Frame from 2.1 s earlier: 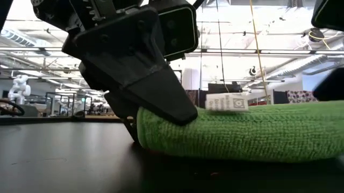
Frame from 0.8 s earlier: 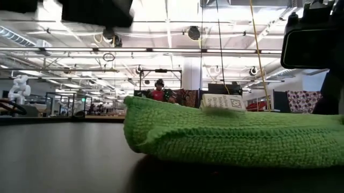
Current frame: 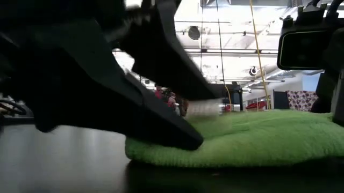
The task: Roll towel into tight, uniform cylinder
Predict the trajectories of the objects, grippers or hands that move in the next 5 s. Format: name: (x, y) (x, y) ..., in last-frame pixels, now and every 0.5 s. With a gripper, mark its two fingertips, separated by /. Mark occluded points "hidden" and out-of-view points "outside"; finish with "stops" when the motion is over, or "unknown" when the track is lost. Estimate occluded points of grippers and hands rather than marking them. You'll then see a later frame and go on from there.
green microfiber towel: (250, 138) (250, 141) (253, 140) (255, 138) (255, 137) (253, 140) (251, 141) (249, 141) (243, 138) (237, 133) (239, 135)
left gripper: (198, 145)/(218, 103) (189, 150)/(197, 140) (196, 153)/(204, 145) (201, 155)/(209, 149) (200, 152)/(208, 146) (200, 151)/(207, 145) (194, 130)/(202, 124) (175, 113)/(195, 104) (115, 133)/(179, 105) (113, 146)/(168, 101) (139, 155)/(172, 126)
right gripper: (341, 124)/(324, 127) (342, 123)/(322, 127) (337, 88)/(334, 102) (333, 59)/(343, 83) outside (339, 117)/(343, 142) (341, 135)/(343, 142) (343, 153)/(343, 142) (343, 147)/(343, 137) (343, 126)/(340, 116) (343, 129)/(342, 117)

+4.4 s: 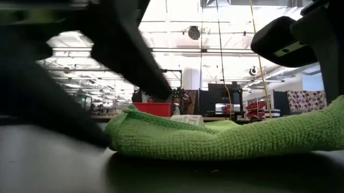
green microfiber towel: (236, 133) (239, 135) (241, 136) (239, 138) (235, 139) (236, 138) (236, 139) (234, 141) (234, 136) (238, 135) (242, 135)
left gripper: (107, 145)/(168, 96) (134, 153)/(171, 121) (160, 161)/(175, 145) (169, 144)/(181, 132) (172, 120)/(188, 110) (169, 135)/(180, 125) (171, 141)/(178, 134) (173, 143)/(180, 136) (178, 109)/(184, 105) (134, 124)/(171, 103) (149, 139)/(175, 116)
right gripper: (343, 126)/(340, 115) (343, 128)/(342, 116) (343, 131)/(343, 118) (343, 142)/(343, 128) (343, 155)/(343, 140) (343, 115)/(343, 130) (329, 110)/(343, 139) (338, 149)/(335, 140) (343, 157)/(342, 141) (343, 158)/(343, 144) (343, 158)/(343, 145)

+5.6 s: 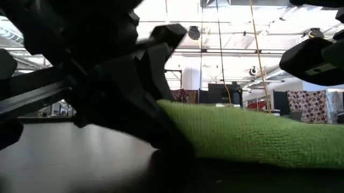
green microfiber towel: (247, 135) (248, 134) (249, 134) (250, 133) (245, 128) (242, 130) (221, 132) (225, 132) (219, 132) (210, 131) (201, 130)
left gripper: (188, 153)/(185, 132) (189, 148)/(178, 132) (191, 143)/(171, 132) (192, 139)/(164, 131) (196, 83)/(168, 91) (142, 85)/(181, 70) (137, 156)/(179, 121) (155, 151)/(167, 132) (156, 148)/(162, 134) (153, 145)/(159, 133) (150, 142)/(155, 132)
right gripper: (343, 158)/(343, 145) (343, 158)/(343, 145) (343, 157)/(343, 145) (343, 157)/(343, 145) (343, 157)/(343, 145) (343, 153)/(339, 139) (300, 139)/(293, 124) (295, 134)/(286, 118) outside outside outside

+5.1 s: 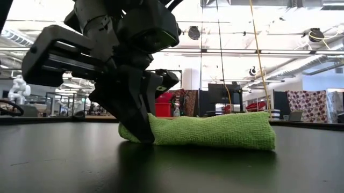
green microfiber towel: (199, 130) (207, 128) (215, 126) (220, 124) (220, 122) (218, 121) (214, 119) (212, 119) (211, 119) (215, 122) (237, 125)
left gripper: (149, 142)/(154, 132) (167, 138)/(167, 130) (185, 134)/(180, 129) (196, 129)/(185, 128) (197, 123)/(176, 129) (195, 119)/(171, 129) (191, 112)/(169, 129) (189, 109)/(169, 128) (188, 109)/(169, 123) (177, 109)/(168, 113) (166, 121)/(181, 115)
right gripper: outside outside outside (278, 68)/(288, 55) (272, 103)/(267, 92) (267, 118)/(254, 108) (262, 123)/(249, 113) (257, 128)/(249, 119) (252, 133)/(251, 125) (264, 136)/(262, 128) (300, 138)/(293, 130)

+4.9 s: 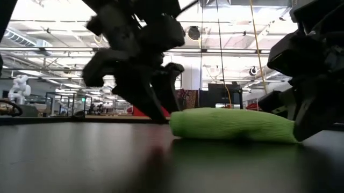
green microfiber towel: (235, 125) (244, 125) (248, 125) (251, 125) (257, 125) (260, 127) (256, 124) (262, 123) (267, 125) (268, 125) (270, 125)
left gripper: (164, 123)/(179, 119) (174, 112)/(188, 98) (186, 118)/(198, 103) (199, 128)/(209, 114) (207, 123)/(208, 115) (206, 131)/(201, 129) (200, 124)/(195, 124) (207, 117)/(195, 123) (211, 122)/(194, 131) (215, 121)/(194, 131) (218, 120)/(193, 130)
right gripper: (298, 138)/(291, 130) (308, 137)/(298, 129) (312, 137)/(302, 128) (315, 137)/(305, 128) (321, 138)/(311, 128) (333, 138)/(319, 127) (337, 119)/(312, 113) (330, 104)/(298, 97) (331, 109)/(303, 97) (330, 122)/(314, 110) (329, 135)/(324, 122)

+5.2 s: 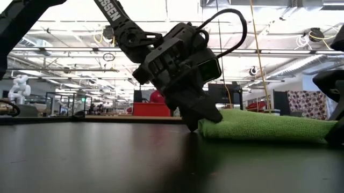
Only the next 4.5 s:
green microfiber towel: (270, 125) (275, 125) (275, 124) (275, 124) (276, 124) (272, 124) (263, 122) (262, 120) (261, 122) (259, 125)
left gripper: (219, 119)/(193, 130) (223, 116)/(226, 110) (219, 124)/(234, 111) (222, 136)/(234, 122) (228, 139)/(232, 127) (224, 132)/(221, 127) (215, 120)/(208, 120) (216, 110)/(204, 114) (215, 116)/(203, 119) (214, 123)/(202, 125)
right gripper: (329, 140)/(328, 128) (334, 133)/(329, 121) (330, 125)/(324, 115) (326, 119)/(319, 110) (332, 120)/(323, 111) (340, 121)/(329, 114) (343, 115)/(324, 105) (341, 116)/(304, 98) (326, 133)/(297, 110) (315, 144)/(296, 117)

